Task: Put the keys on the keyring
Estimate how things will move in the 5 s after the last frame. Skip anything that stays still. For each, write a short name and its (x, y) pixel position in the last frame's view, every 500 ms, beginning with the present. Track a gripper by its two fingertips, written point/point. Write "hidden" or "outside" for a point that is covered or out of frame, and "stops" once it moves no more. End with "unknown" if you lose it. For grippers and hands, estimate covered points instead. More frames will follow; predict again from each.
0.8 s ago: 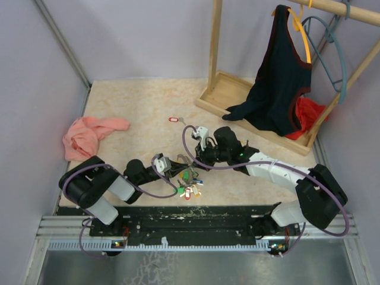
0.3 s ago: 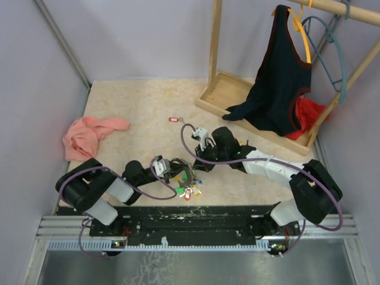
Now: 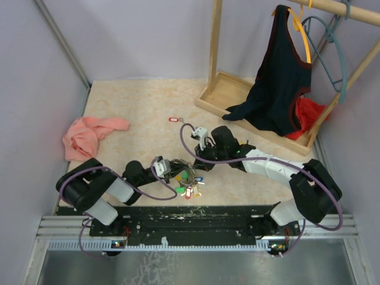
large keyring with tagged keys: (187, 178) (187, 178) (188, 179) (188, 178) (188, 178) (188, 178) (188, 178) (188, 179) (188, 179) (185, 174) (182, 171)
robot's left gripper: (189, 166)/(189, 166) (188, 168)/(189, 171) (189, 169)/(189, 171) (190, 168)/(190, 168) (190, 169)/(190, 169) (190, 169)/(190, 169) (190, 170)/(190, 170) (190, 170)/(190, 170) (190, 169)/(190, 169) (184, 159)/(184, 159) (163, 145)/(176, 155)
robot's right gripper: (193, 167)/(193, 166) (191, 167)/(191, 166) (191, 167)/(191, 167) (190, 168)/(191, 168) (196, 163)/(197, 163) (196, 169)/(198, 165) (191, 169)/(193, 165) (191, 169)/(192, 168) (193, 169)/(194, 168) (201, 155)/(207, 149) (213, 156)/(230, 149)

